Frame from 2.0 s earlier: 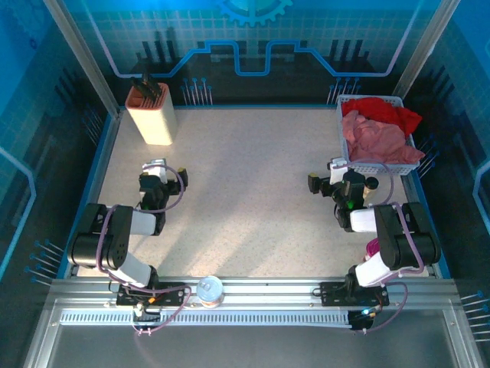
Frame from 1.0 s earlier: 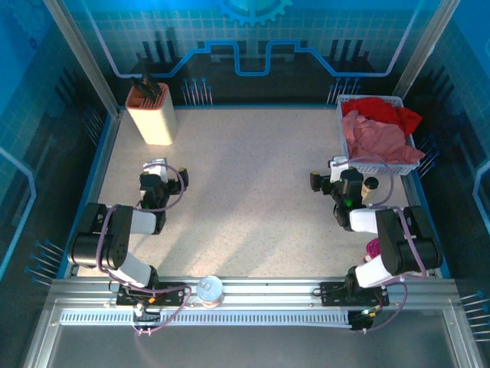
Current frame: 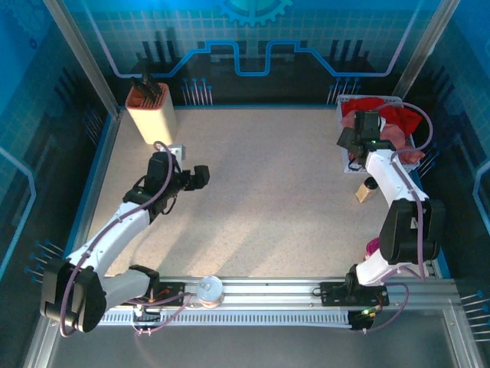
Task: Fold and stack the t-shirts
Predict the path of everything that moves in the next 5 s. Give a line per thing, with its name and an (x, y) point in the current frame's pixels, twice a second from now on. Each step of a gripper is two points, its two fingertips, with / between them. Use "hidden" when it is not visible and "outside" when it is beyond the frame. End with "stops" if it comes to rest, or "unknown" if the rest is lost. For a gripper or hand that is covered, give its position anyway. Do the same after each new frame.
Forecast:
pink t-shirt: (377, 141) (376, 141) (373, 140) (317, 146) (267, 178) (257, 195) (259, 193) (260, 192) (260, 192) (255, 191) (247, 187)
robot's left gripper: (178, 171)/(204, 170) (186, 180)/(211, 179) (184, 181)/(210, 180) (178, 175)/(203, 170) (171, 174)/(193, 167) (201, 201)/(217, 197) (224, 229)/(241, 226) (229, 230)/(243, 228) (224, 203)/(224, 203) (194, 176)/(195, 176) (192, 160)/(193, 159)
robot's right gripper: (348, 138)/(370, 149) (356, 146)/(366, 151) (352, 136)/(352, 136) (296, 121)/(296, 120) (259, 139)/(261, 138) (266, 182)/(291, 174) (298, 194)/(321, 198) (298, 200)/(308, 203) (306, 189)/(306, 189) (317, 177)/(318, 177) (318, 167)/(319, 167)

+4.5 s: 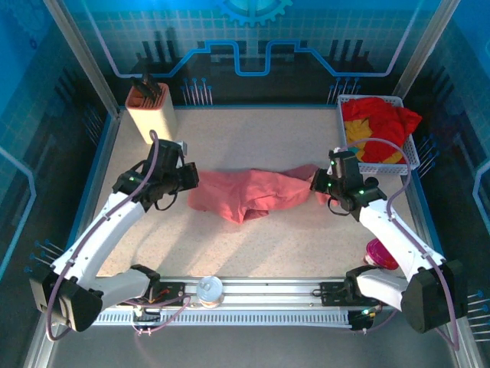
pink t-shirt: (255, 191) (247, 187) (246, 154) (245, 144) (245, 171) (246, 199) stops
robot's left gripper: (194, 176)/(195, 176) (192, 161)/(192, 161) (198, 85)/(199, 85) (190, 129)/(190, 129) (174, 198)/(179, 196) (176, 196)/(191, 190) (193, 167)/(208, 162) (196, 153)/(212, 148) (205, 162)/(218, 161) (208, 159)/(208, 159) (199, 151)/(200, 151)
robot's right gripper: (317, 177)/(318, 177) (318, 168)/(319, 168) (319, 107)/(319, 107) (318, 142)/(318, 142) (311, 208)/(318, 210) (295, 183)/(321, 187) (301, 178)/(328, 181) (307, 174)/(334, 178) (309, 174)/(336, 178) (311, 175)/(337, 179) (309, 170)/(335, 175)

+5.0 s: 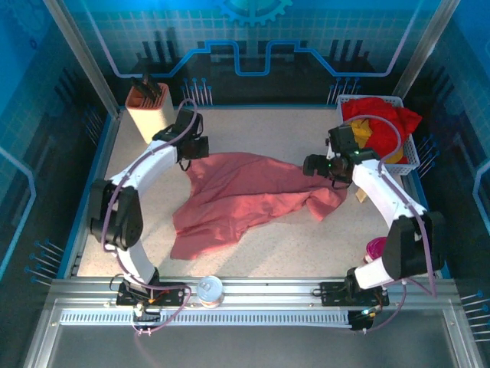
pink t-shirt: (246, 199) (246, 199) (246, 199) (243, 190) (228, 212) (240, 216) (244, 218) stops
robot's left gripper: (199, 151)/(200, 151) (180, 164)/(202, 160) (195, 159)/(203, 157) (196, 143)/(197, 143) (181, 174)/(181, 174) (174, 204)/(190, 198) (200, 184)/(208, 182) (200, 183)/(208, 182) (203, 185)/(204, 185) (195, 172)/(196, 172) (197, 185)/(205, 185)
robot's right gripper: (309, 170)/(335, 174) (303, 165)/(324, 169) (307, 172)/(308, 172) (311, 151)/(311, 151) (314, 203)/(315, 203) (313, 207)/(335, 211) (307, 195)/(330, 199) (311, 193)/(334, 197) (315, 191)/(336, 196) (323, 190)/(335, 193) (319, 192)/(330, 195)

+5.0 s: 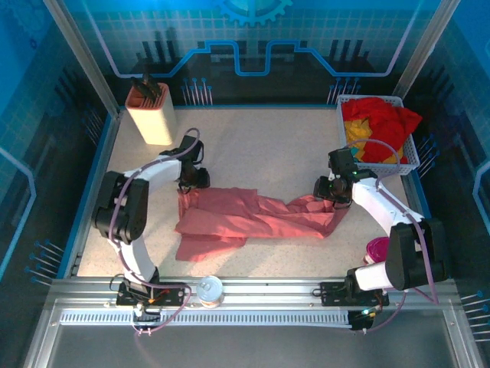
pink t-shirt: (244, 218) (244, 218) (244, 218) (244, 217) (244, 217) (245, 213) (246, 209) (245, 184) (238, 162) (239, 169) (240, 174)
robot's left gripper: (197, 185)/(205, 184) (201, 185)/(205, 185) (201, 187)/(202, 187) (200, 177)/(201, 177) (192, 175)/(192, 175) (188, 176)/(189, 176) (179, 148)/(180, 148) (174, 101)/(174, 101) (176, 60)/(177, 60) (173, 85)/(197, 84) (176, 147)/(199, 143)
robot's right gripper: (319, 192)/(330, 195) (319, 192)/(331, 195) (320, 192)/(331, 195) (321, 189)/(336, 193) (322, 186)/(333, 188) (325, 191)/(326, 191) (341, 162)/(341, 162) (345, 132)/(345, 132) (340, 113)/(341, 113) (319, 108)/(339, 123) (314, 148)/(337, 160)

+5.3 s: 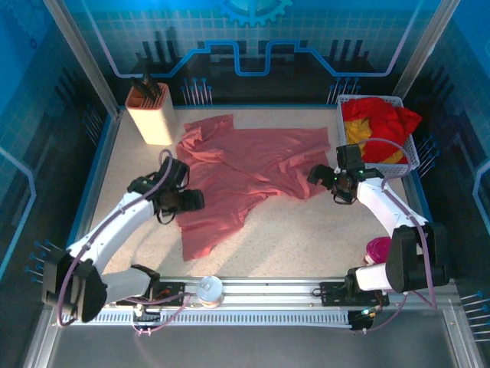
pink t-shirt: (240, 174) (240, 174) (240, 174) (240, 173) (240, 171) (239, 167) (238, 165) (238, 165) (238, 164) (239, 167) (240, 169)
robot's left gripper: (178, 208)/(199, 204) (186, 254)/(202, 250) (185, 260)/(199, 256) (189, 243)/(189, 243) (183, 226)/(183, 226) (175, 215)/(175, 215) (173, 212)/(174, 212) (170, 207)/(171, 207) (172, 203)/(172, 203) (169, 203)/(170, 203) (157, 196)/(157, 196)
robot's right gripper: (313, 178)/(337, 190) (312, 189)/(335, 200) (311, 189)/(333, 200) (312, 193)/(329, 202) (306, 184)/(314, 188) (310, 169)/(310, 169) (294, 157)/(312, 162) (319, 167)/(336, 174) (320, 171)/(330, 176) (322, 173)/(322, 173) (332, 182)/(333, 182)

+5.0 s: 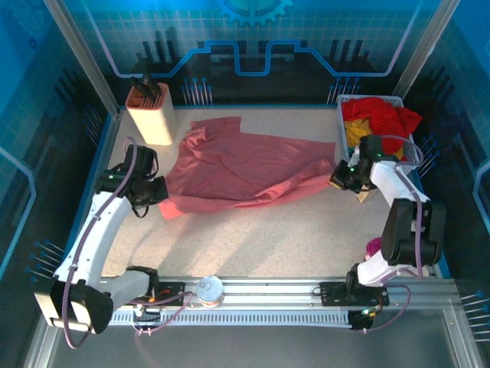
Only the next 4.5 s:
pink t-shirt: (240, 169) (245, 173) (250, 176) (251, 178) (252, 182) (251, 187) (250, 192) (251, 195) (251, 199) (252, 202)
robot's left gripper: (157, 196)/(157, 196) (149, 198)/(150, 197) (150, 198)/(150, 198) (152, 196)/(153, 196) (154, 196)/(154, 196) (159, 203)/(159, 203) (153, 228)/(154, 227) (141, 234)/(147, 231) (148, 219)/(159, 215) (187, 182)/(199, 177)
robot's right gripper: (332, 182)/(332, 182) (347, 197)/(347, 197) (341, 200)/(348, 206) (334, 211)/(343, 219) (333, 222)/(338, 225) (339, 218)/(339, 218) (349, 232)/(349, 232) (352, 240)/(355, 242) (341, 218)/(361, 232) (312, 178)/(334, 187)

